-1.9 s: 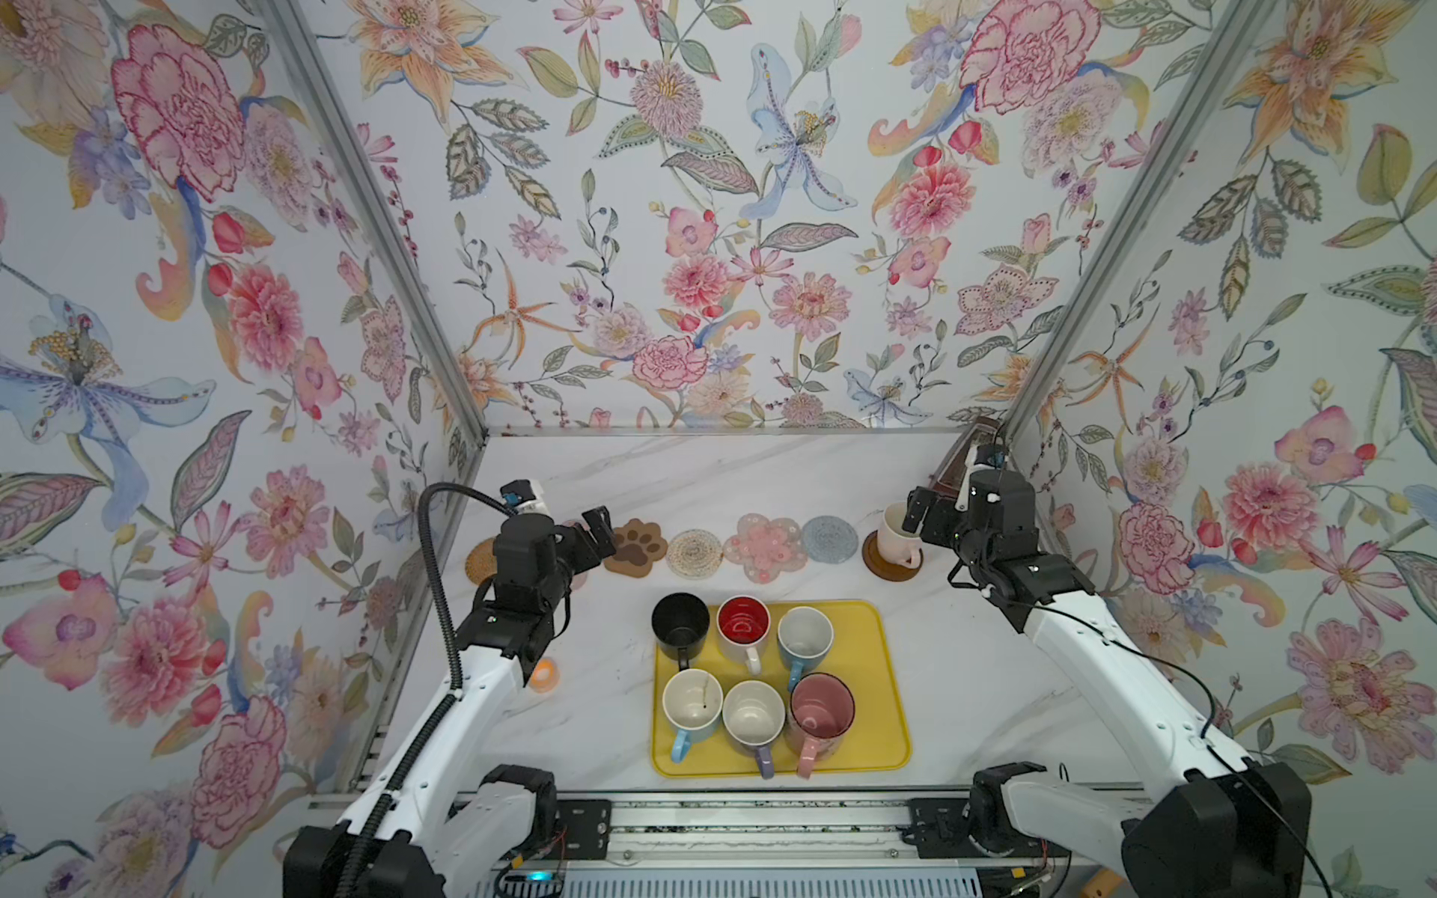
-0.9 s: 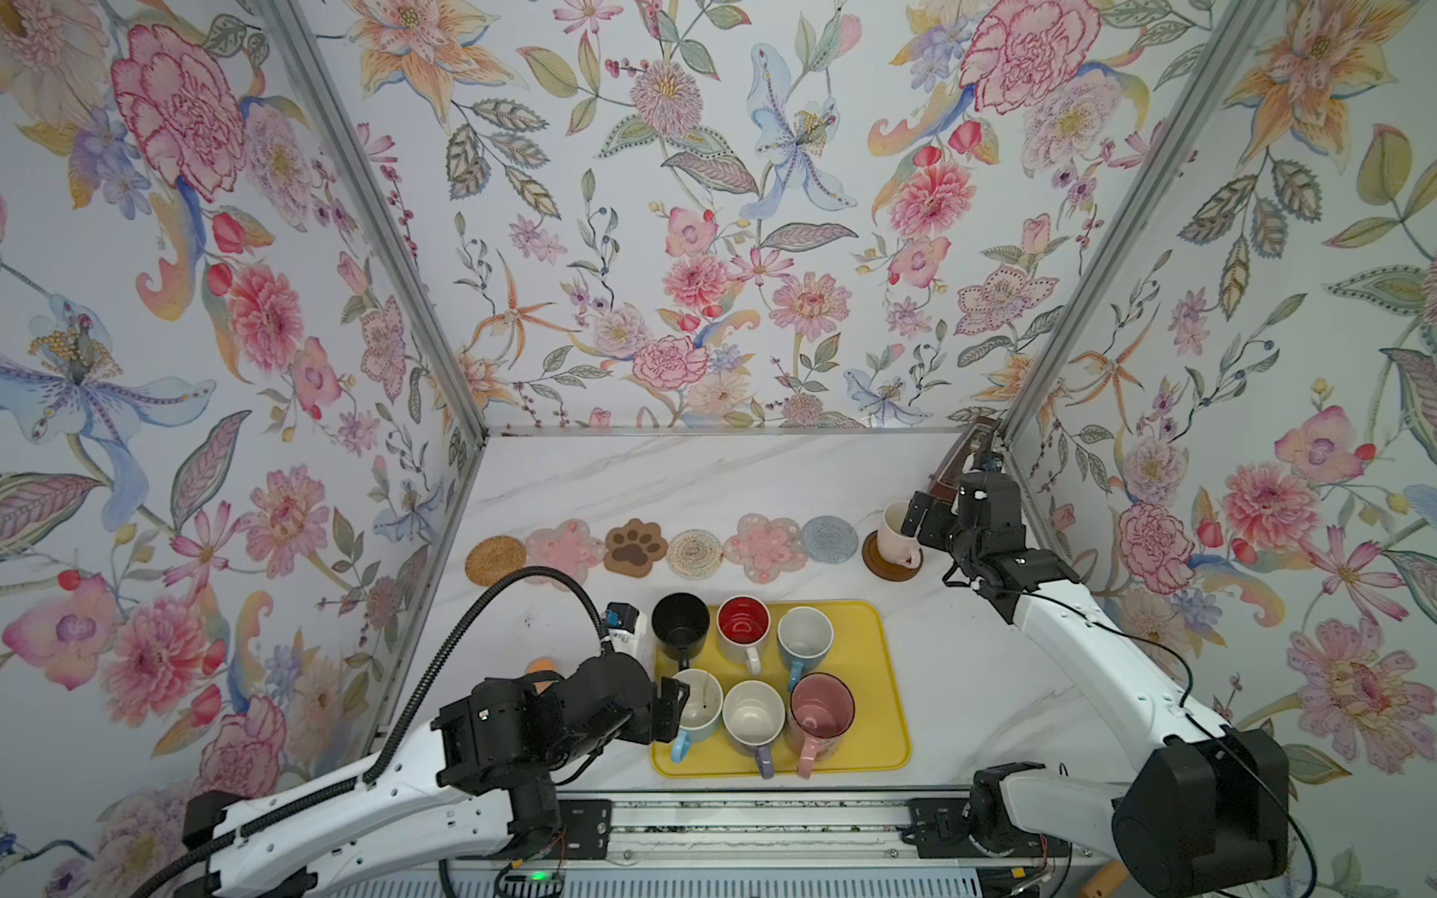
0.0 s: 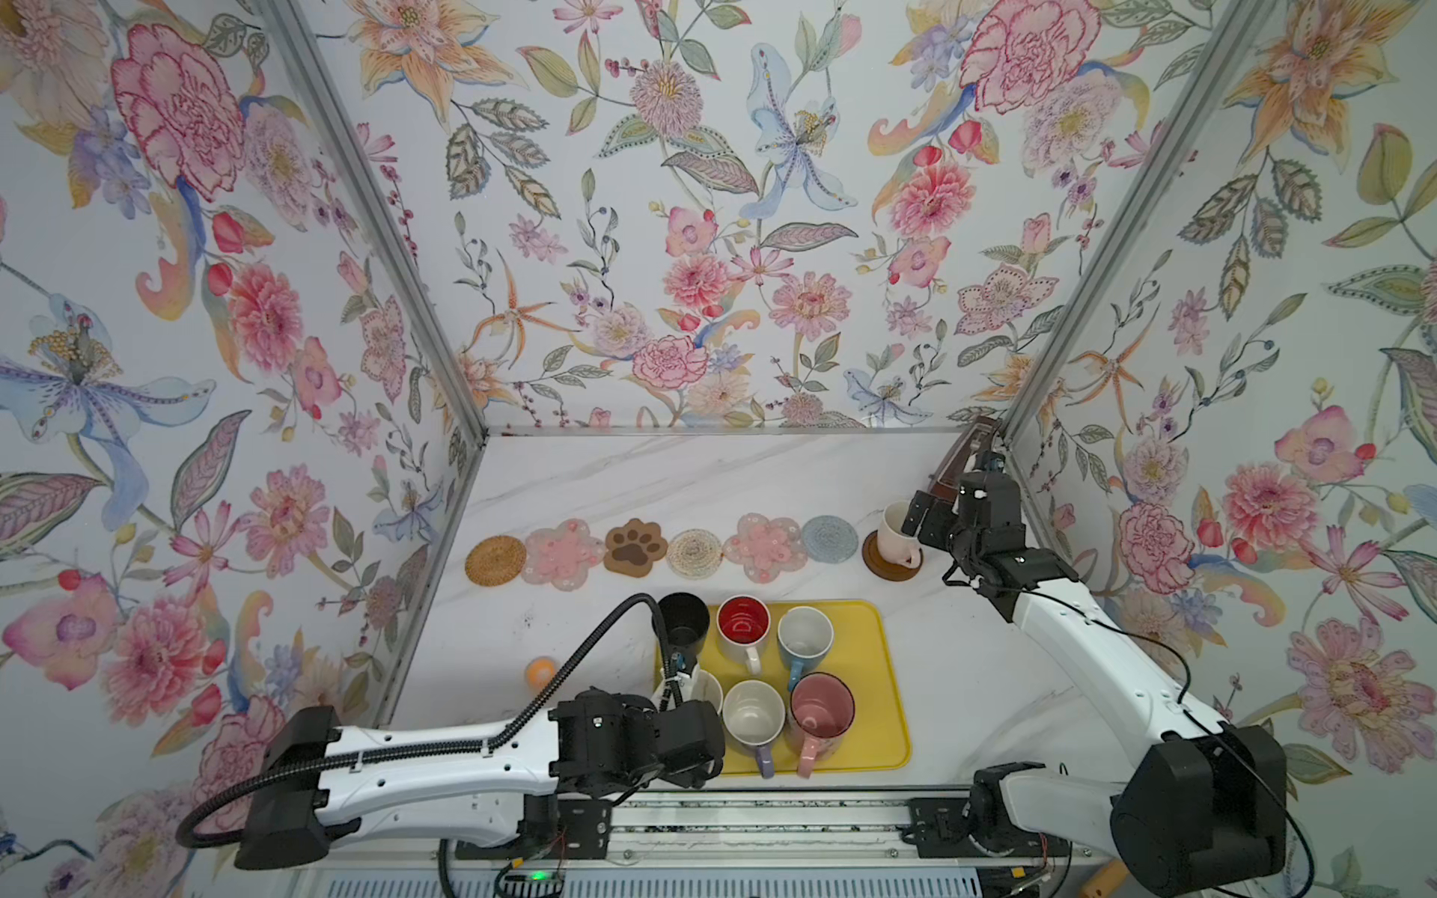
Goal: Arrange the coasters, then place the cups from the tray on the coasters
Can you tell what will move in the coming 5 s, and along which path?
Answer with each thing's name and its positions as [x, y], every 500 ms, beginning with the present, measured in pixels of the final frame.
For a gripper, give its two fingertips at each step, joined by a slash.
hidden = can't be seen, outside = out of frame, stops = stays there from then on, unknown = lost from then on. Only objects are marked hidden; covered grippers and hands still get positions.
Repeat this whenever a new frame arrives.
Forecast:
light blue mug with cream interior: [692, 707] [692, 707] [692, 707] [685, 700] [668, 681] [640, 653] hidden hidden hidden hidden hidden
left gripper: [678, 743]/[705, 748] [678, 743]/[698, 750] [680, 743]/[692, 748] [676, 737]/[687, 741] [662, 720]/[673, 724] [640, 694]/[651, 696] [598, 641]/[609, 643] [556, 589]/[567, 590] [514, 537]/[525, 537] stops

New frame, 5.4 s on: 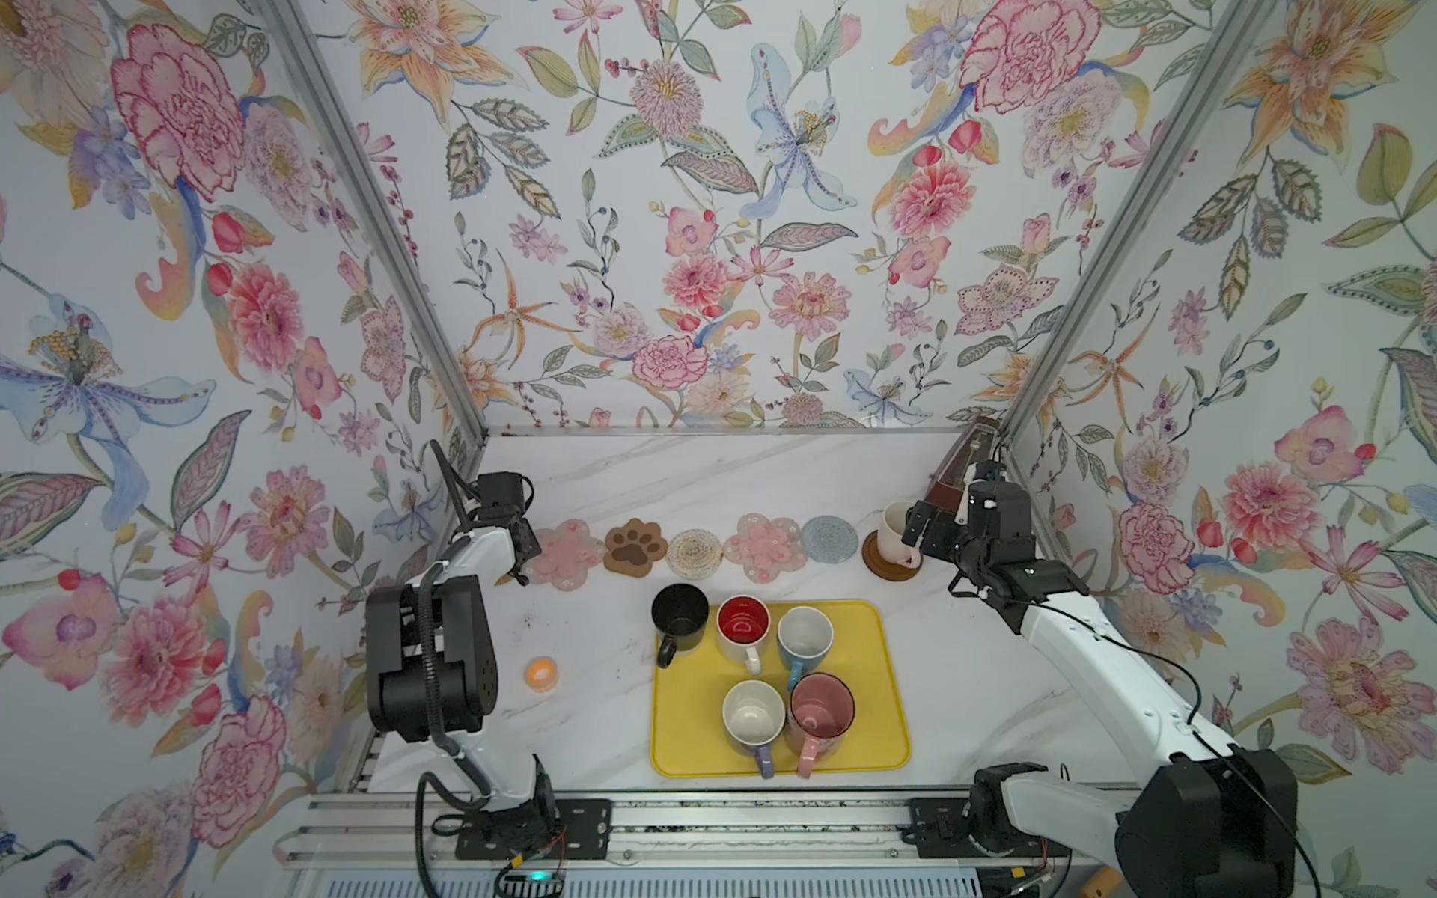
left gripper: [501, 541]/[512, 541] [501, 543]/[512, 543] [501, 543]/[512, 543] [501, 543]/[512, 543] [499, 543]/[514, 542] [498, 534]/[526, 526] [531, 516]/[555, 508] [567, 506]/[586, 499] [588, 516]/[606, 512] stops
right gripper: [903, 541]/[912, 507] [903, 541]/[912, 507] [903, 541]/[912, 507] [903, 541]/[912, 507] [903, 541]/[912, 507] [903, 541]/[912, 507] [890, 551]/[901, 516] [866, 589]/[876, 550] [829, 673]/[833, 629] [808, 736]/[817, 694] [784, 777]/[793, 734]

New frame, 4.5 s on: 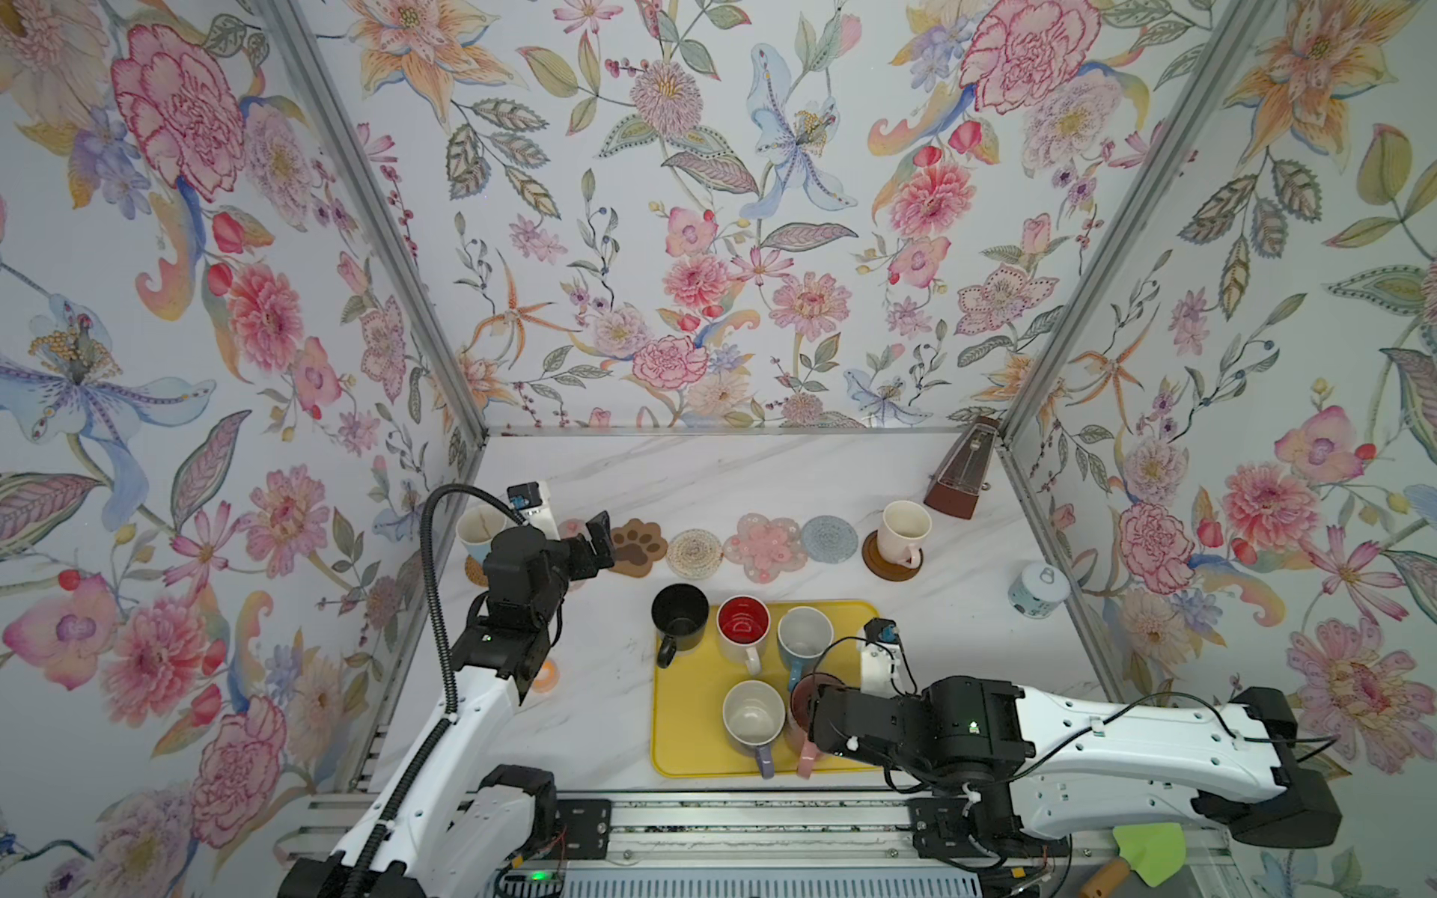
large pink mug: [820, 716] [820, 716] [820, 716] [820, 716] [822, 714] [841, 700] [867, 671] [881, 612] [861, 550] [846, 519] [841, 514]
right gripper: [808, 736]/[817, 694] [784, 777]/[793, 734] [787, 771]/[804, 748] [792, 766]/[812, 760] [797, 763]/[808, 763] [814, 746]/[825, 748] [839, 713]/[851, 716] [863, 648]/[874, 652] [855, 584]/[866, 585] [839, 552]/[850, 552] [835, 545]/[846, 545]

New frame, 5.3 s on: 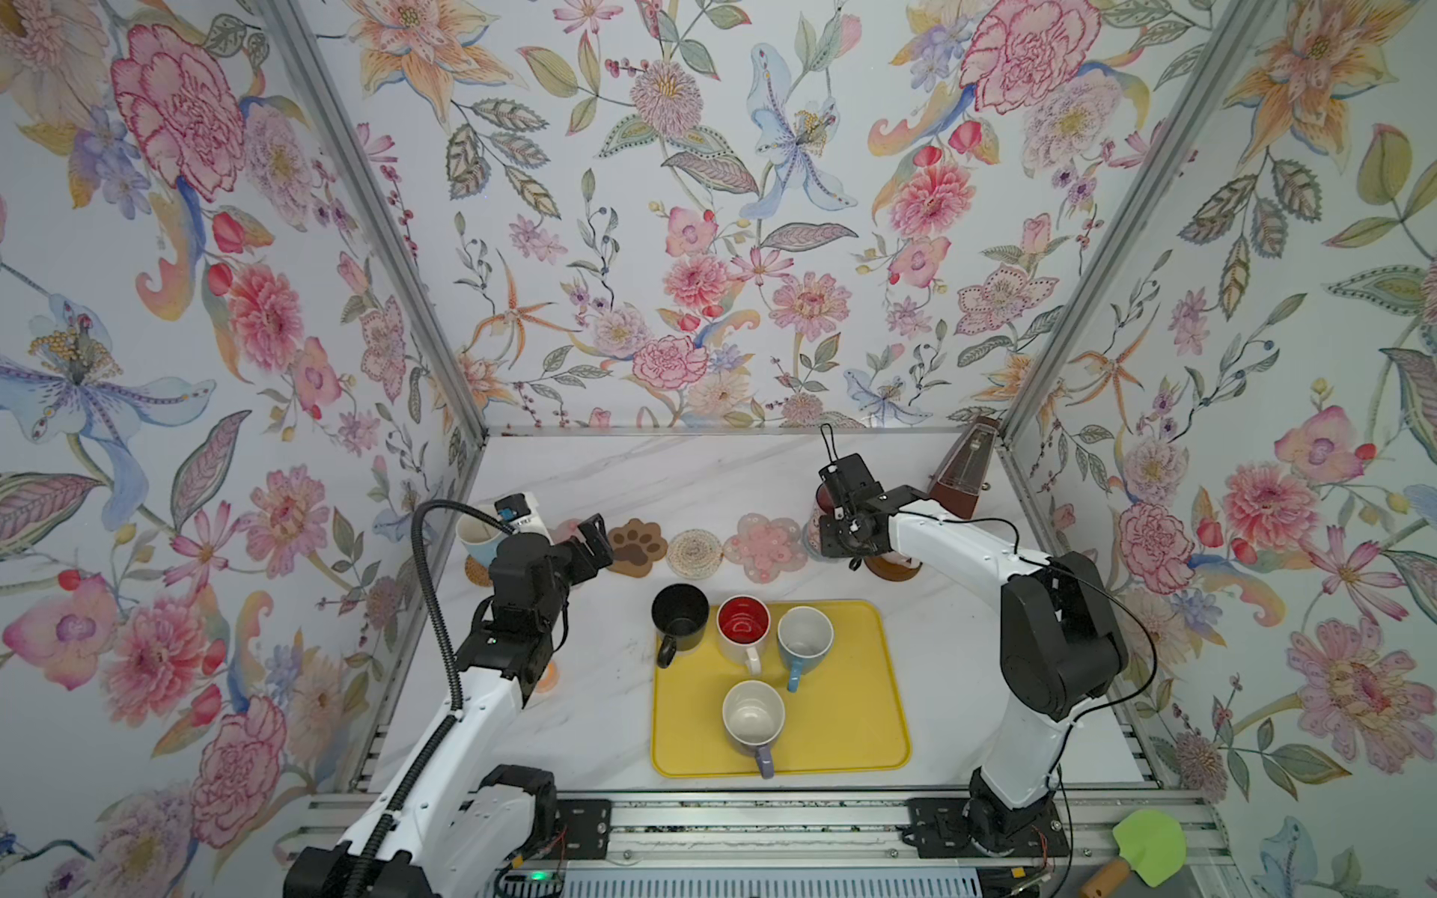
left gripper: [579, 523]/[600, 516] [580, 521]/[600, 515] [582, 523]/[602, 516] [582, 523]/[602, 516] [582, 523]/[602, 516] [582, 523]/[602, 516] [586, 523]/[607, 517] [604, 531]/[626, 530] [646, 582]/[668, 587] [668, 626]/[690, 630] [661, 644]/[683, 649]
right gripper: [831, 541]/[842, 541] [831, 539]/[842, 539] [831, 539]/[842, 539] [830, 539]/[842, 539] [827, 540]/[842, 540] [823, 534]/[842, 527] [829, 525]/[837, 487] stops

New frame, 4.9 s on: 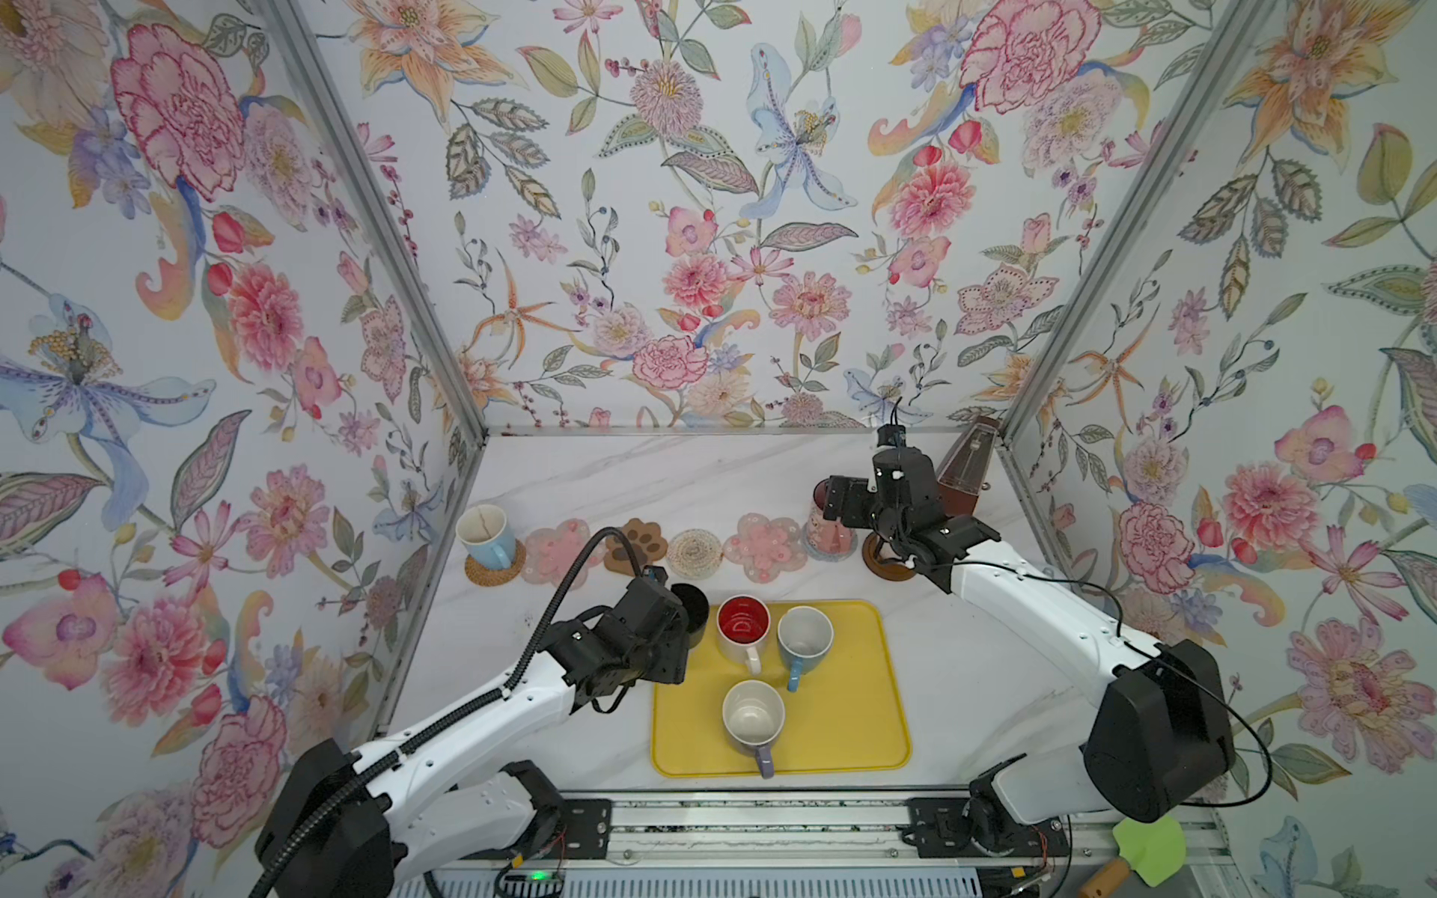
black mug: [678, 617] [677, 616] [674, 611] [647, 587] [597, 543] [587, 524] [575, 516] stops
left gripper: [662, 642]/[685, 647] [659, 649]/[676, 653] [661, 647]/[670, 649] [638, 623]/[647, 625] [593, 579]/[602, 581] [579, 557]/[588, 559] [568, 548]/[577, 550] stops

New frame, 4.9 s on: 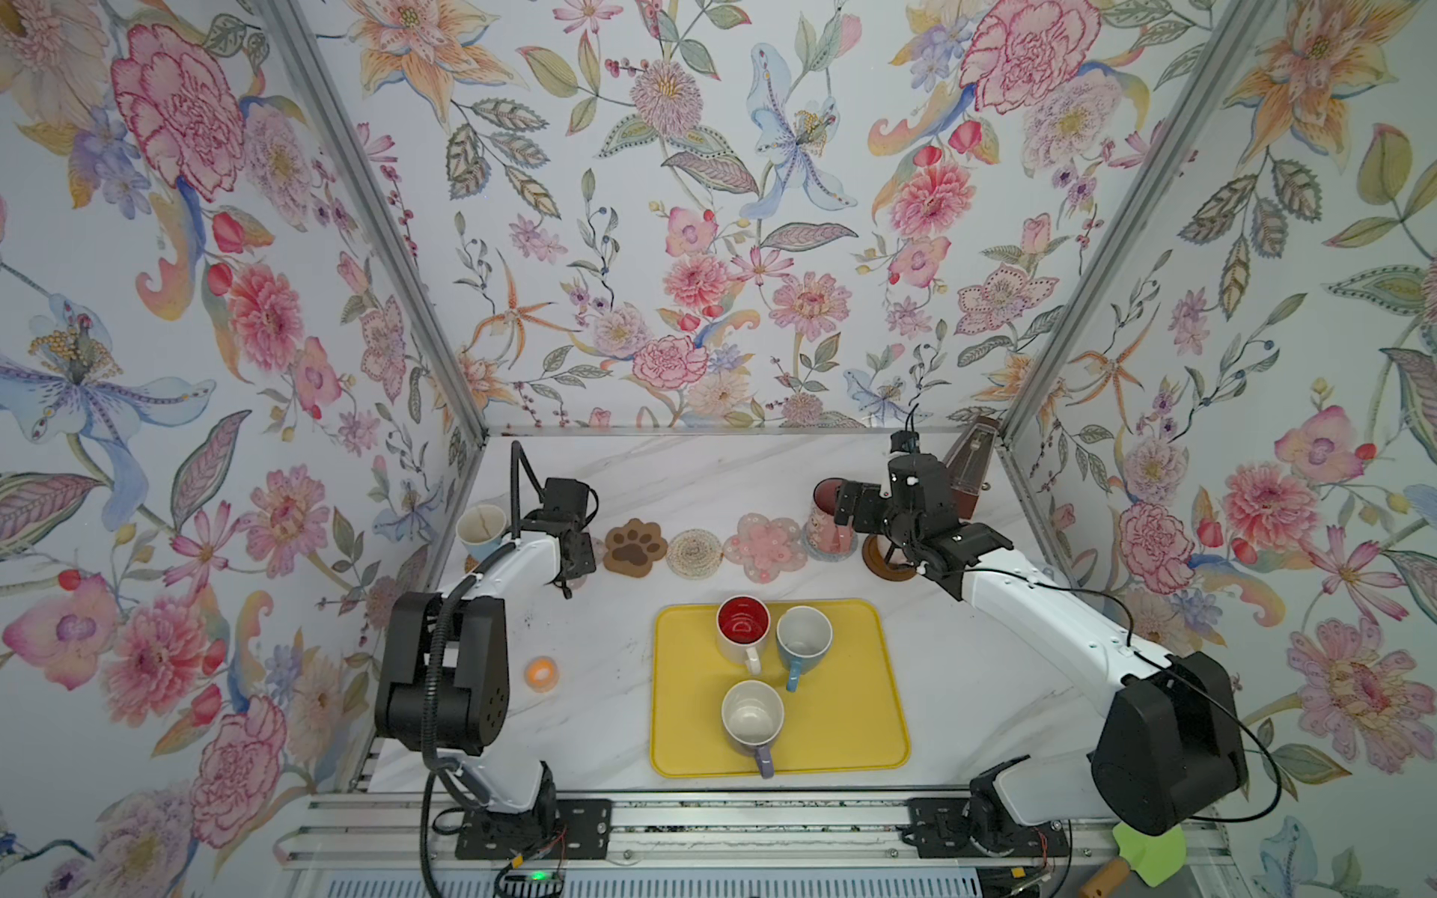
white mug with blue handle: [804, 640] [804, 640] [804, 640] [804, 640] [804, 640] [804, 640] [804, 640] [804, 640] [804, 638] [802, 629] [804, 595]
left gripper: [564, 552]/[577, 555] [562, 542]/[584, 540] [560, 524]/[585, 519] [561, 506]/[581, 499] stops
right gripper: [835, 523]/[842, 485] [835, 524]/[842, 486] [838, 533]/[845, 495] [829, 575]/[834, 536] [798, 650]/[798, 607] [783, 683]/[782, 642] [784, 685]/[793, 663] [790, 681]/[803, 678] [793, 678]/[804, 680] [794, 671]/[805, 673] [799, 635]/[811, 635]

